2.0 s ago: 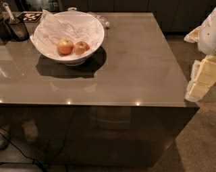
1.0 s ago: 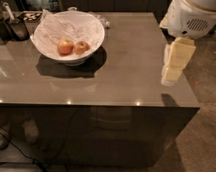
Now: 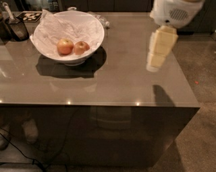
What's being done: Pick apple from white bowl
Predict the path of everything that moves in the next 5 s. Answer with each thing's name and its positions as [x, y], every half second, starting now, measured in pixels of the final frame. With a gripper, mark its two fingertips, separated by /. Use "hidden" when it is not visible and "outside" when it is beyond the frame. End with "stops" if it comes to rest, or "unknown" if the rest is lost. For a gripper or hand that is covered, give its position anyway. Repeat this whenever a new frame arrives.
robot gripper: [152, 69]/[153, 50] [130, 48]/[131, 30] [120, 38]/[121, 21] [114, 34]/[114, 18] [105, 30]/[104, 15] [101, 30]/[100, 16] [96, 33]/[94, 18] [90, 36]/[89, 21] [87, 39]/[86, 24] [84, 42]/[83, 27] [86, 41]/[85, 26]

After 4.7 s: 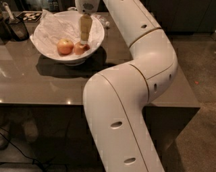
robot gripper: [84, 43]/[83, 28] [87, 40]/[86, 25] [91, 38]/[90, 23] [94, 31]/[93, 16] [92, 31]/[91, 15] [88, 35]/[86, 20] [85, 38]/[83, 23] [84, 41]/[82, 26] [84, 44]/[82, 28] [85, 45]/[84, 30] [88, 39]/[87, 25]

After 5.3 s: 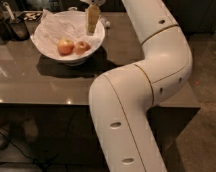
robot gripper: [90, 34]/[89, 20] [88, 37]/[87, 23] [85, 42]/[84, 27] [84, 46]/[84, 31] [84, 49]/[83, 34] [88, 45]/[87, 31] [92, 41]/[91, 28] [91, 45]/[90, 32] [89, 49]/[88, 36] [88, 51]/[87, 38] [87, 53]/[86, 40]

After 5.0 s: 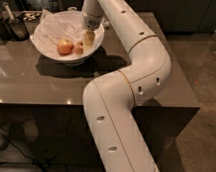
red apple with sticker: [82, 49] [82, 49] [82, 49] [81, 48] [80, 47] [82, 47] [84, 45] [83, 41] [84, 38] [87, 39] [83, 47]
robot gripper: [87, 53]/[86, 40] [86, 54]/[85, 40] [85, 55]/[85, 42] [85, 55]/[85, 42] [85, 55]/[86, 43] [87, 54]/[87, 42] [90, 52]/[88, 40] [88, 47]/[87, 35] [87, 44]/[86, 32] [87, 30]/[86, 22] [84, 10]/[83, 8]

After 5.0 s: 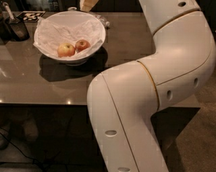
robot gripper: [84, 10]/[83, 8] [84, 12]/[83, 8] [84, 16]/[83, 9] [86, 22]/[85, 9] [87, 25]/[86, 9] [87, 27]/[86, 11] [88, 31]/[88, 15] [88, 37]/[87, 21] [86, 41]/[85, 24] [85, 43]/[83, 26] [84, 44]/[83, 27]

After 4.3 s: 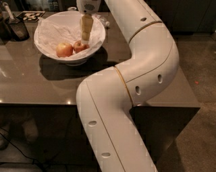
robot gripper: [85, 43]/[83, 26] [84, 43]/[83, 27] [84, 44]/[83, 27] [83, 44]/[82, 28] [82, 44]/[81, 29] [82, 46]/[81, 30] [82, 48]/[82, 32] [83, 49]/[82, 34] [84, 50]/[83, 36] [85, 51]/[84, 37] [85, 52]/[85, 38]

